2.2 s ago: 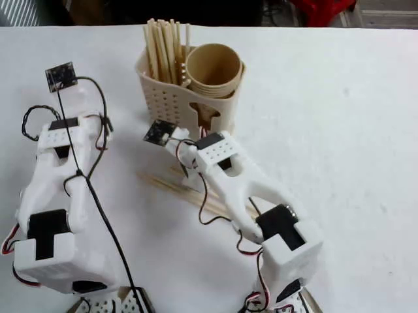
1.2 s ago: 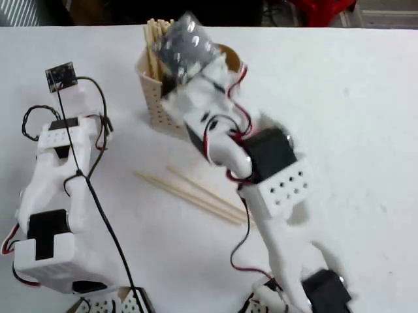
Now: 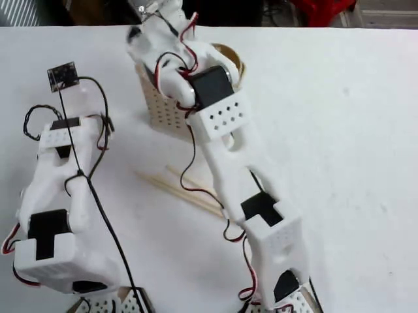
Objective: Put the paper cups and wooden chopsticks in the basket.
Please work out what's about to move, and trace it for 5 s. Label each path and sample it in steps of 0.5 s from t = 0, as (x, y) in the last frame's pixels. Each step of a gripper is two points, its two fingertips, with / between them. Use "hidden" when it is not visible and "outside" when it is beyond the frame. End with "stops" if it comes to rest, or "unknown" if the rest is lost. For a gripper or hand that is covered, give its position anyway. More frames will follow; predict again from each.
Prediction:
wooden chopstick: (217, 196) (217, 196) (217, 196) (217, 198) (220, 195) (183, 124) (154, 68) hidden hidden hidden hidden
right gripper: (144, 44)/(167, 34) (167, 110)/(184, 99) (189, 175)/(200, 164) (193, 189)/(201, 181) (197, 184)/(202, 179) (169, 116)/(175, 111) (148, 64)/(157, 59) (161, 78)/(173, 71) (174, 92)/(189, 83) (183, 126)/(197, 115) (190, 172)/(201, 162)

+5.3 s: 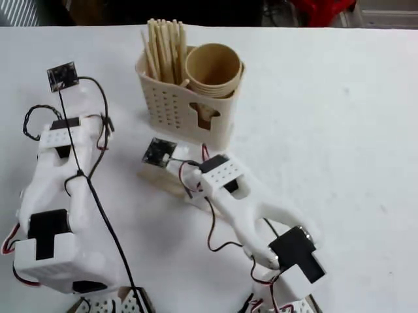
wooden chopstick: (199, 199) hidden hidden hidden hidden hidden (184, 71) stops
wooden chopstick: (187, 198) (187, 198) (187, 198) (187, 199) (187, 199) (187, 199) (187, 199) (187, 199) (187, 199) (187, 199) (194, 180)
right gripper: (194, 200)/(202, 190) (180, 147)/(188, 138) (166, 93)/(174, 87) (152, 40)/(159, 35) (157, 37)/(165, 33) (153, 40)/(172, 31) (168, 94)/(184, 83) (179, 175)/(190, 164) (186, 207)/(195, 196) (184, 201)/(188, 196) (188, 180)/(193, 175)

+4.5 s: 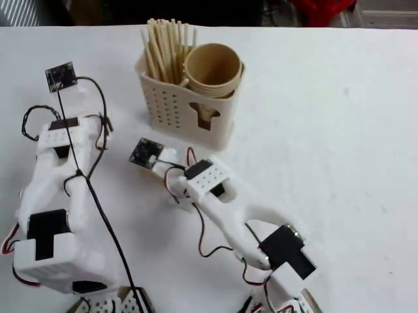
wooden chopstick: (187, 199) (194, 180) (183, 117) (161, 67) hidden hidden hidden hidden (170, 70) stops
left gripper: (82, 134)/(91, 134) (82, 134)/(91, 134) (82, 134)/(91, 134) (82, 134)/(91, 134) (82, 134)/(91, 134) (82, 134)/(91, 134) (82, 134)/(91, 134) (72, 133)/(81, 132) (46, 130)/(55, 128) (40, 144)/(49, 142) (50, 165)/(59, 164)
right gripper: (184, 201)/(188, 196) (188, 180)/(193, 175) (177, 115)/(184, 110) (156, 51)/(163, 47) (161, 36)/(169, 32) (167, 34)/(174, 30) (165, 36)/(181, 28) (173, 56)/(191, 48) (206, 96)/(222, 89) (242, 160)/(256, 155) (266, 200)/(274, 197)

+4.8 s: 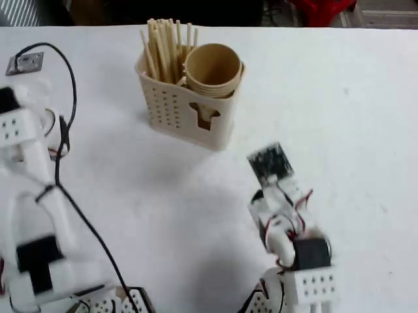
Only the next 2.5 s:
left gripper: (39, 154)/(48, 152) (65, 183)/(74, 181) (73, 199)/(82, 198) (68, 205)/(77, 203) stops
right gripper: (263, 194)/(272, 190) (270, 209)/(278, 206) (270, 213)/(278, 210) stops

